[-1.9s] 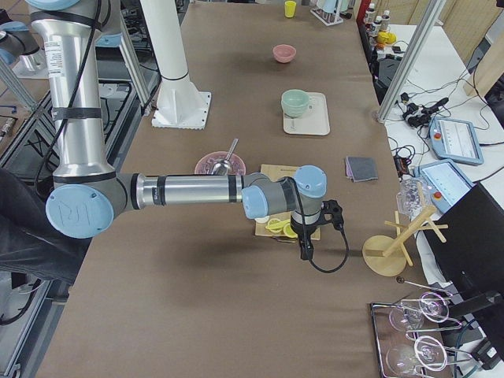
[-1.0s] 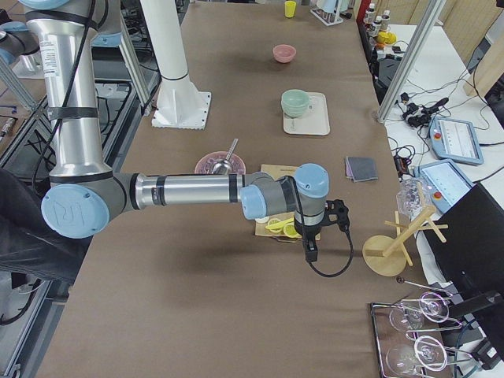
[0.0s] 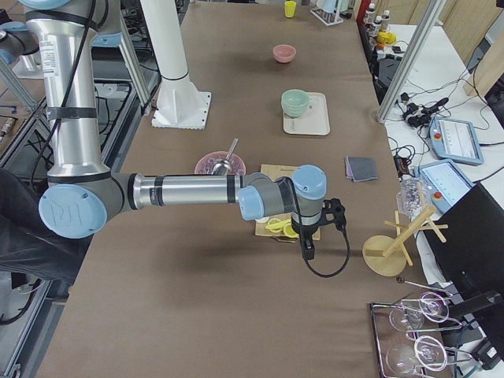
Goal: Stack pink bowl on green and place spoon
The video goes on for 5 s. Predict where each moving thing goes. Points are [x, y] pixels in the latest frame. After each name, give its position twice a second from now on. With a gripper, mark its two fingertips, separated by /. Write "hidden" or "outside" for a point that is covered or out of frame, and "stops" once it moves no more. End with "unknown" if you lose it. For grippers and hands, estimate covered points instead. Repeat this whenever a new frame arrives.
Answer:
small pink bowl: [284, 54] [284, 54] [284, 54] [284, 54] [284, 54] [285, 54] [291, 61] [297, 67] [301, 74] [300, 79] [299, 84]
robot's left gripper: outside outside [288, 4]/[286, 11] [284, 26]/[283, 32] [280, 38]/[279, 44] [280, 44]/[279, 47] [285, 49]/[285, 49] [297, 55]/[297, 55] [298, 66]/[298, 66] [296, 73]/[296, 73] [294, 77]/[295, 77]
robot's right gripper: [301, 231]/[306, 256] [298, 228]/[304, 253] [295, 212]/[303, 236] [293, 194]/[297, 216] [291, 188]/[294, 209] [292, 186]/[295, 205] [294, 182]/[296, 199] [291, 185]/[291, 200] [297, 187]/[295, 200] [299, 190]/[297, 200] [297, 195]/[296, 198]

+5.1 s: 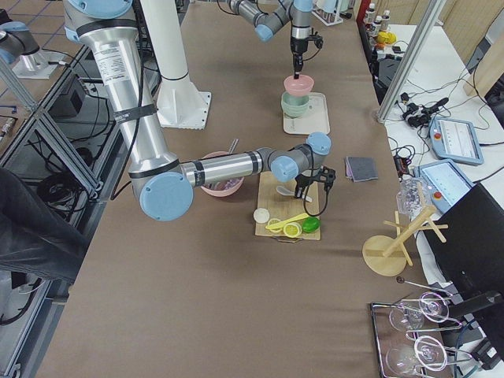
white spoon: [292, 194] [297, 166] [302, 138] hidden hidden hidden hidden [299, 103] stops
robot's left gripper: [294, 77]/[294, 77] [293, 81]/[294, 82] [296, 66]/[298, 72] [296, 39]/[296, 43] [296, 34]/[295, 38] [296, 34]/[295, 39] [297, 31]/[296, 35] [297, 16]/[295, 22] [296, 1]/[291, 8] outside/[282, 5] outside/[279, 5]
robot's right gripper: [297, 195]/[296, 198] [302, 183]/[302, 186] [312, 147]/[311, 150] [309, 109]/[308, 112] [306, 94]/[304, 97] [305, 98]/[300, 106] [318, 129]/[310, 146] [319, 183]/[318, 205] [317, 215]/[322, 239] [317, 222]/[323, 246] [317, 225]/[322, 249]

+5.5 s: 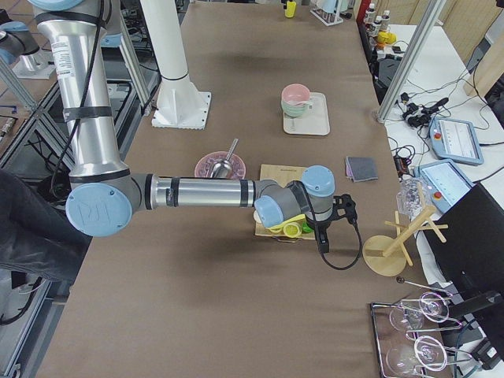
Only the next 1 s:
robot's right gripper: [316, 226]/[322, 250] [310, 232]/[316, 257] [306, 235]/[312, 259]

